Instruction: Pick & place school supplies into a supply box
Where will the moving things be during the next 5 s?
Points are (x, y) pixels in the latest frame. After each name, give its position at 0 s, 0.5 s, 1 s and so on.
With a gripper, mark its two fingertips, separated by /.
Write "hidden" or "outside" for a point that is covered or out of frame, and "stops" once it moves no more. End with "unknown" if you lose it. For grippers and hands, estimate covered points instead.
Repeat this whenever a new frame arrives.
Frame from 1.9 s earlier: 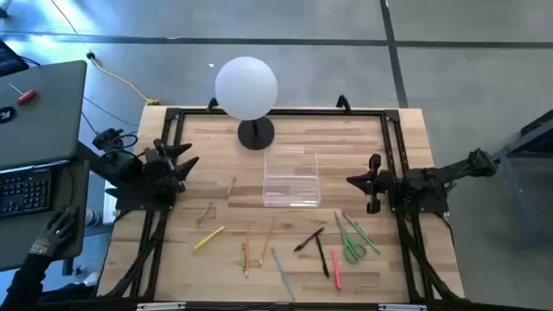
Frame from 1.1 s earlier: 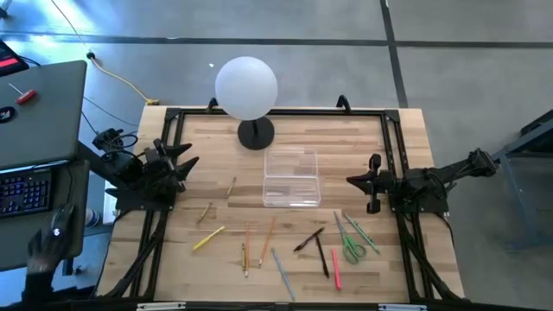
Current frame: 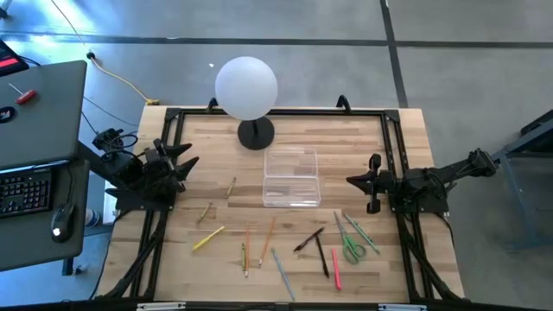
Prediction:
robot's left gripper: (192, 145)/(198, 158) (192, 145)/(198, 158) (192, 145)/(198, 158) (192, 145)/(198, 158) (193, 147)/(199, 161) (194, 148)/(198, 162) (195, 149)/(198, 160) (196, 150)/(202, 161) (197, 151)/(202, 162) (195, 145)/(203, 157) (206, 141)/(217, 153)
robot's right gripper: (347, 180)/(347, 180) (347, 180)/(347, 180) (347, 180)/(347, 180) (347, 180)/(347, 180) (347, 180)/(347, 180) (347, 180)/(347, 180) (350, 179)/(350, 179) (355, 180)/(355, 180) (358, 174)/(358, 174) (358, 160)/(358, 160) (355, 154)/(355, 154)

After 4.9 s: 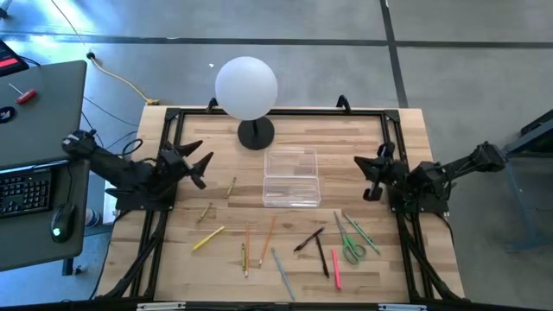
robot's left gripper: (203, 141)/(214, 153) (219, 157)/(229, 167) (223, 171)/(233, 178) (226, 177)/(236, 184) (226, 178)/(236, 184) (229, 177)/(236, 180) (230, 179)/(233, 181) (236, 182)/(237, 182) (255, 178)/(255, 179) (290, 178)/(291, 180) (304, 189)/(304, 191)

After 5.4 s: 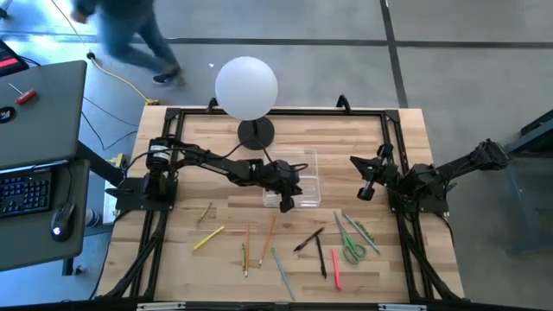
robot's left gripper: (301, 191)/(301, 194) (302, 185)/(303, 193) (278, 147)/(281, 155) (250, 132)/(254, 140) (242, 120)/(248, 128) (240, 118)/(246, 126) (239, 119)/(245, 127) stops
robot's right gripper: (350, 158)/(350, 158) (350, 158)/(350, 158) (350, 156)/(350, 156) (339, 170)/(339, 170) (325, 174)/(325, 174) (332, 224)/(332, 223) (348, 237)/(351, 232) (354, 254)/(358, 249) (349, 261)/(353, 257) (354, 256)/(357, 252) (351, 254)/(355, 249)

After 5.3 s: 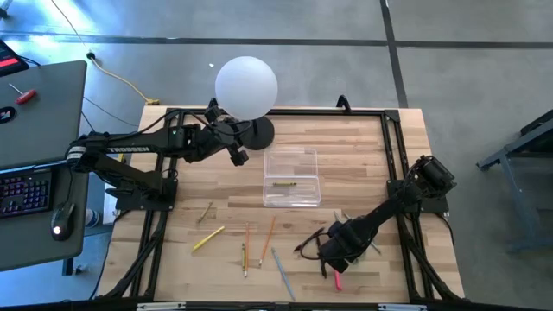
short yellow-green pencil: (284, 184) (284, 184) (284, 184) (284, 184) (284, 184) (285, 185) (288, 189) (291, 194) stops
green scissors: (349, 240) (349, 240) (348, 239) (339, 231) (317, 209) (300, 192) (301, 196) (302, 199) stops
clear plastic supply box: (291, 178) (291, 178) (291, 178) (291, 178) (291, 178) (292, 179) (294, 182) (296, 185) stops
robot's right gripper: (352, 254)/(355, 250) (354, 256)/(358, 252) (356, 256)/(359, 252) (341, 266)/(343, 263) (325, 244)/(327, 241) (309, 190)/(310, 187) (308, 186)/(309, 183) (313, 206)/(313, 203) (317, 213)/(317, 209) (310, 211)/(310, 204) (303, 202)/(303, 196)

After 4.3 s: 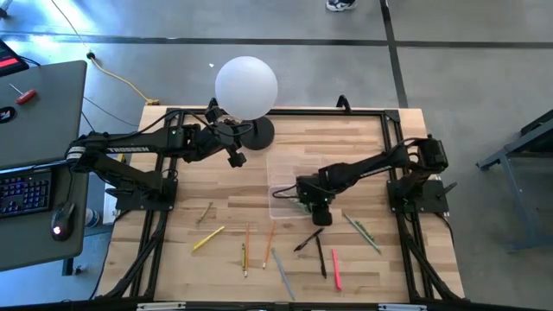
teal pencil: (362, 233) (362, 233) (362, 233) (362, 233) (362, 233) (362, 233) (362, 233) (362, 233) (362, 234) (359, 235) (346, 236)
robot's left gripper: (241, 125)/(245, 133) (241, 125)/(245, 133) (234, 130)/(238, 138) (230, 131)/(235, 139) (217, 134)/(222, 142) stops
robot's right gripper: (313, 212)/(313, 205) (307, 209)/(306, 202) (321, 203)/(323, 196) (351, 226)/(353, 219) (374, 249)/(378, 244) (379, 255)/(385, 251) (380, 257)/(385, 252) (379, 258)/(383, 252) (380, 256)/(382, 254) (380, 255)/(380, 255) (360, 257)/(360, 257)

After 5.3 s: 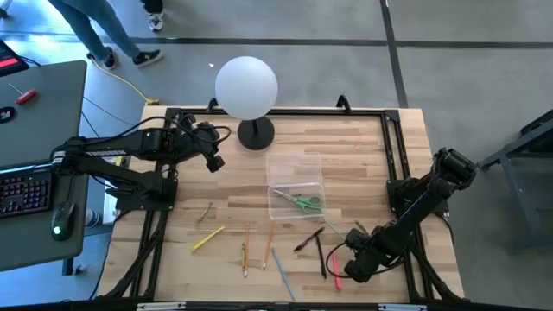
teal pencil: (342, 237) (329, 224) (316, 209) (308, 206) (301, 206) (295, 206) (294, 210) stops
robot's left gripper: (216, 133)/(222, 140) (218, 132)/(224, 140) (218, 132)/(223, 140) (218, 132)/(223, 140) (218, 132)/(223, 140) (218, 132)/(223, 140) (213, 137)/(218, 144) (204, 178)/(209, 184) (207, 201)/(212, 207) stops
robot's right gripper: (361, 260)/(361, 260) (353, 240)/(353, 240) (345, 208)/(345, 208) (339, 200)/(339, 200) (329, 204)/(329, 204) (322, 207)/(323, 206) (322, 209)/(324, 205) (317, 204)/(318, 199) (299, 195)/(300, 190) (286, 197)/(286, 191) (283, 197)/(282, 191)

